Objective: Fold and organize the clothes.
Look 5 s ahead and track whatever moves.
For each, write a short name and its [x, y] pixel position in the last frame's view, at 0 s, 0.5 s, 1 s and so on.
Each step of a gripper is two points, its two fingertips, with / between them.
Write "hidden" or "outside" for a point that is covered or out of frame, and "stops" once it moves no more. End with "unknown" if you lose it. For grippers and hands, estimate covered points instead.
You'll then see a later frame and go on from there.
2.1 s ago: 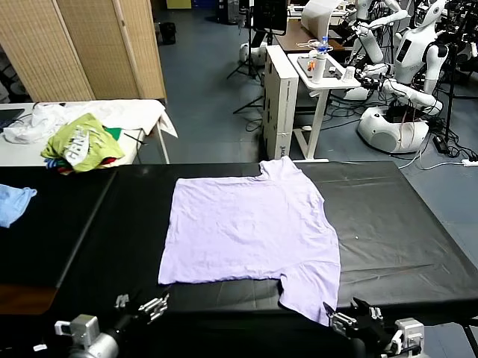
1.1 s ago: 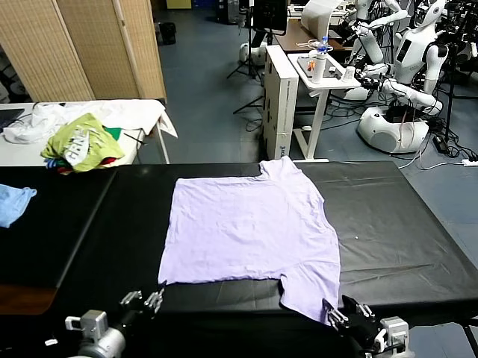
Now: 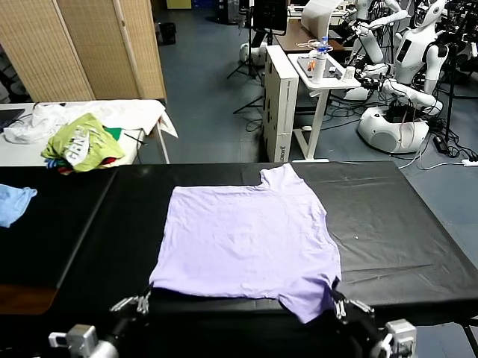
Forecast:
lavender T-shirt: [250, 241] [245, 226] [242, 222] [240, 219] [241, 219] [241, 219] [241, 219] [241, 219] [239, 226] [235, 242] [232, 248]
robot's left gripper: [154, 277]/[157, 277] [151, 248]/[154, 248] [152, 238]/[155, 239] [154, 235]/[156, 235] [155, 231]/[157, 231] [150, 229]/[164, 230] [144, 247]/[172, 249] [151, 248]/[166, 249] [154, 256]/[156, 257] [145, 283]/[148, 284] [123, 293]/[148, 295]
robot's right gripper: [327, 271]/[324, 271] [326, 240]/[324, 240] [315, 228]/[313, 229] [310, 230]/[308, 230] [312, 229]/[309, 230] [328, 232]/[302, 235] [334, 248]/[305, 253] [325, 254]/[313, 256] [325, 269]/[322, 270] [326, 285]/[323, 285] [343, 279]/[312, 288]

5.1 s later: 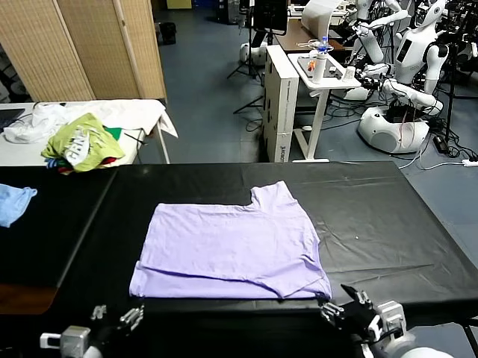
lavender T-shirt: [232, 248] [232, 248] [232, 248] [232, 248] [232, 248] [232, 248] [231, 248] [229, 246] [229, 251] [231, 260] [232, 263]
robot's left gripper: [119, 291]/[150, 293] [124, 249]/[155, 250] [132, 208]/[159, 207] [141, 197]/[165, 197] [149, 203]/[173, 203] [159, 206]/[169, 207] [163, 208]/[166, 208] [158, 204]/[160, 204] [151, 207]/[153, 207] [155, 228]/[157, 228] [156, 241]/[158, 242]
robot's right gripper: [343, 275]/[311, 284] [341, 219]/[312, 225] [321, 192]/[295, 196] [311, 187]/[286, 192] [306, 191]/[283, 195] [300, 194]/[283, 197] [293, 196]/[291, 196] [291, 184]/[289, 185] [298, 192]/[296, 192] [308, 218]/[306, 219] [307, 243]/[305, 244]

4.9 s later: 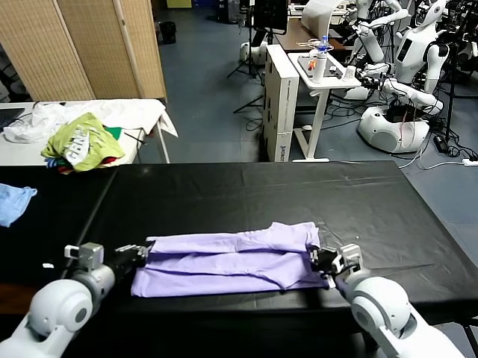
robot's left gripper: [156, 240]/[159, 240] [151, 251]/[154, 252] [145, 255]/[148, 256] [132, 260]/[150, 263] [126, 240]/[156, 241] [129, 242]/[156, 240] [135, 246]/[154, 244] [148, 244]/[150, 244] [151, 230]/[154, 230] [130, 230]/[157, 231] [124, 246]/[152, 245]
robot's right gripper: [307, 243]/[305, 243] [309, 246]/[306, 247] [308, 247]/[305, 247] [317, 240]/[293, 248] [322, 221]/[294, 225] [323, 217]/[296, 218] [314, 221]/[300, 221] [314, 220]/[312, 220] [315, 230]/[312, 230] [329, 226]/[301, 228] [333, 228]/[304, 230]

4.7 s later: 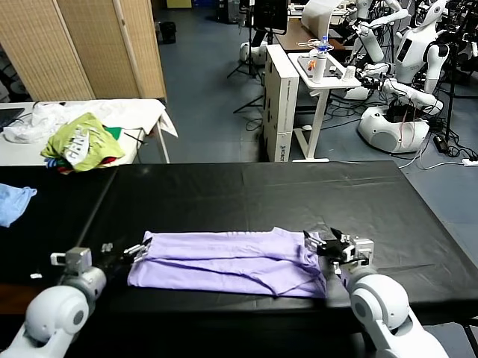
lavender T-shirt: [229, 263] [229, 263] [229, 263] [228, 263] [212, 261] [196, 260] [189, 259] [203, 258] [207, 258] stops
robot's left gripper: [128, 235]/[156, 236] [122, 248]/[149, 246] [125, 255]/[153, 253] [140, 256]/[150, 256] [129, 251]/[133, 251] [92, 236]/[96, 237] [131, 240]/[135, 240] [185, 237]/[188, 237] [209, 240]/[212, 239] [218, 241]/[221, 241] [220, 246]/[230, 245]
robot's right gripper: [332, 226]/[303, 227] [334, 230]/[305, 232] [336, 231]/[307, 233] [337, 227]/[307, 229] [338, 223]/[308, 225] [332, 243]/[300, 246] [331, 249]/[298, 253] [330, 257]/[297, 261] [330, 261]/[296, 265] [324, 265]/[291, 268] [315, 265]/[282, 271]

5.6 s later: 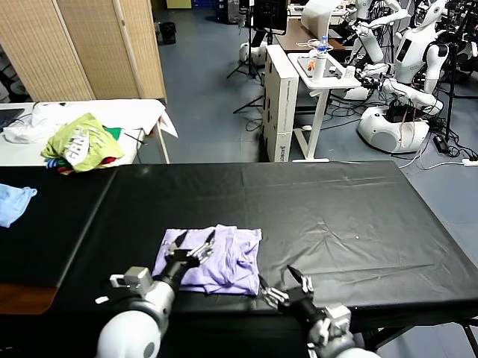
lavender T-shirt: [209, 260] [209, 260] [209, 260] [209, 260] [218, 261] [229, 264] [234, 265] [234, 265] [234, 265] [234, 265] [186, 263]
robot's left gripper: [196, 232]/[224, 231] [173, 241]/[203, 241] [161, 243]/[191, 242] [157, 244]/[187, 242] [157, 244]/[187, 243] [157, 245]/[187, 244] [160, 245]/[189, 243] [169, 249]/[196, 247] [178, 255]/[205, 251] [190, 255]/[199, 254] [174, 252]/[177, 252]
robot's right gripper: [288, 264]/[258, 272] [261, 249]/[231, 259] [244, 248]/[215, 259] [235, 252]/[219, 257] [239, 252]/[237, 253] [258, 257]/[255, 257] [274, 261]/[248, 268] [296, 240]/[264, 245] [305, 238]/[273, 242] [308, 238]/[276, 242] [314, 237]/[282, 241]

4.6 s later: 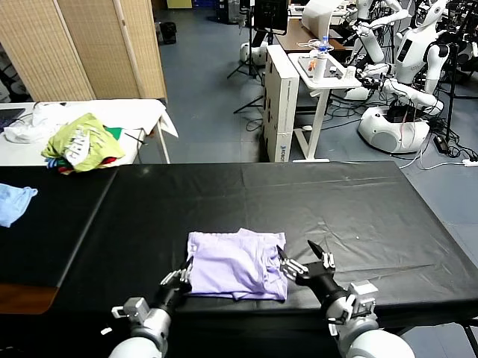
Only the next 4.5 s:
lavender T-shirt: [234, 265] [174, 263] [130, 261] [147, 259] [175, 263] [191, 266] [193, 266] [207, 265] [235, 261] [237, 262]
robot's left gripper: [192, 255]/[196, 254] [163, 248]/[167, 249] [83, 237]/[87, 237] [123, 236]/[127, 236] [208, 247]/[211, 247] [220, 252]/[242, 253] [184, 245]/[214, 248] [165, 247]/[196, 247] [160, 246]/[190, 247] [152, 246]/[183, 245]
robot's right gripper: [308, 238]/[276, 242] [313, 237]/[282, 241] [305, 238]/[274, 241] [309, 244]/[278, 247] [304, 251]/[274, 255] [284, 255]/[256, 259] [254, 262]/[227, 264] [242, 264]/[239, 265] [282, 256]/[280, 256] [308, 245]/[279, 251]

